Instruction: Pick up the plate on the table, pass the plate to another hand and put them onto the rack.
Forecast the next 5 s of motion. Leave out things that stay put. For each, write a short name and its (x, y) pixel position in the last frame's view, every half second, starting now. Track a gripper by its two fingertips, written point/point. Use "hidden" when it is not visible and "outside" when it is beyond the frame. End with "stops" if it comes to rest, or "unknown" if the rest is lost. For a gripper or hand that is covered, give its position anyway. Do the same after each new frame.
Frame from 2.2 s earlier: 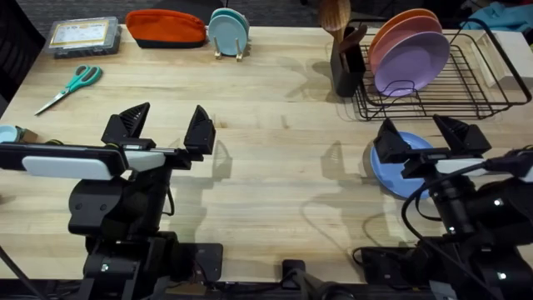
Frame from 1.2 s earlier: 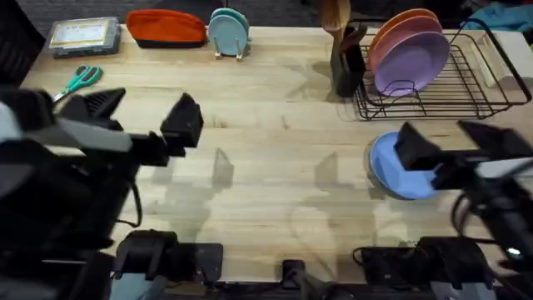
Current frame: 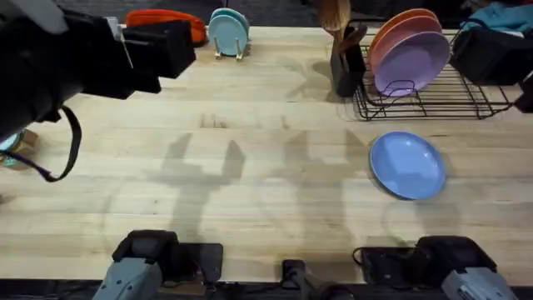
blue plate: (407, 165) (407, 165) (407, 165) (407, 165) (407, 165) (407, 165) (407, 165) (407, 165) (408, 166) (410, 171) (395, 171)
robot's left gripper: (107, 19)/(176, 26) (208, 27)/(259, 41) (325, 61)/(368, 87) (356, 105)/(396, 131) (354, 119)/(396, 136) (361, 133)/(403, 150) (354, 147)/(391, 165) (355, 151)/(391, 171) (356, 152)/(392, 172) (380, 163)/(380, 163) (370, 152)/(370, 152)
robot's right gripper: (470, 26)/outside (486, 40)/outside (501, 51)/outside (501, 51)/outside (518, 52)/outside stops

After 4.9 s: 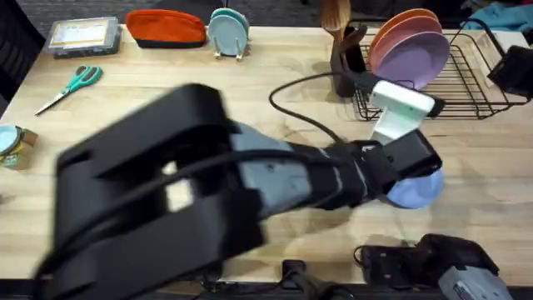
blue plate: (406, 172) (355, 158) (317, 117) (286, 83) (290, 79) (295, 75) (294, 74) (291, 78) (328, 88) (404, 74) (464, 56)
robot's left gripper: (377, 160)/(377, 160) (347, 128)/(347, 128) (288, 82)/(288, 82) (248, 55)/(248, 55) (257, 41)/(257, 41) (256, 41)/(256, 41) (256, 41)/(256, 41) (235, 47)/(278, 33) (207, 41)/(253, 26) (196, 39)/(243, 23) (196, 39)/(243, 23)
robot's right gripper: (520, 54)/outside (522, 51)/outside (498, 48)/outside (463, 46)/(511, 60) (416, 52)/(448, 70) (334, 77)/(365, 94) (324, 82)/(343, 92) (332, 87)/(332, 87) (365, 92)/(365, 92) (455, 82)/(455, 82) outside

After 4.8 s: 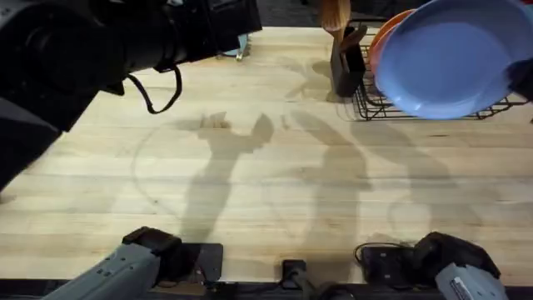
blue plate: (454, 57) (478, 55) (457, 62) (445, 48) (453, 51) (441, 61) (434, 66) (429, 69) (431, 66) (443, 50) (454, 36)
robot's left gripper: (196, 39)/(243, 23) (196, 39)/(243, 23) (196, 39)/(243, 23) (195, 47)/(242, 33) stops
robot's right gripper: (522, 59)/(522, 59) outside (505, 29)/(506, 29) (469, 20)/(469, 20) (503, 20)/(503, 20) (485, 35)/(485, 34) (466, 51)/(466, 51) (465, 47)/(465, 47) (473, 37)/(473, 37) (492, 16)/(493, 16) (500, 7)/(500, 7)

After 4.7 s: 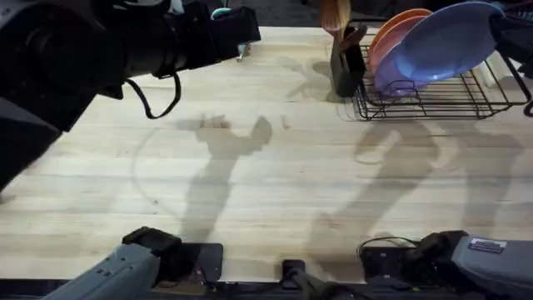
blue plate: (450, 42) (457, 32) (465, 23) (462, 27) (455, 40) (436, 54) (429, 61) (421, 70) (423, 71) (423, 75) (420, 81)
robot's right gripper: (498, 10)/(498, 10) (507, 0)/(507, 0) outside outside (504, 8)/(504, 8) (478, 23)/(478, 23) (468, 32)/(468, 32) (454, 47)/(454, 47) (452, 57)/(452, 56) (463, 58)/(463, 58) (450, 71)/(455, 67)

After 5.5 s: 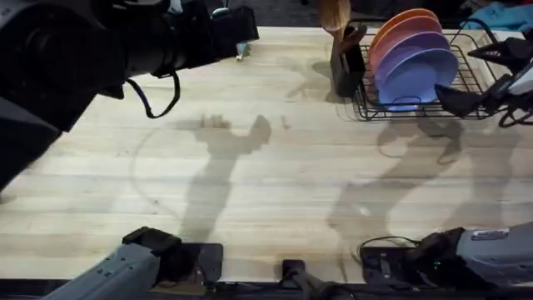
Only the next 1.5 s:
robot's left gripper: (193, 47)/(239, 32) (186, 46)/(233, 31) (179, 45)/(227, 30) (199, 44)/(249, 40)
robot's right gripper: (438, 81)/(471, 51) (457, 55)/(503, 15) (425, 57)/(471, 27) (444, 47)/(497, 30)

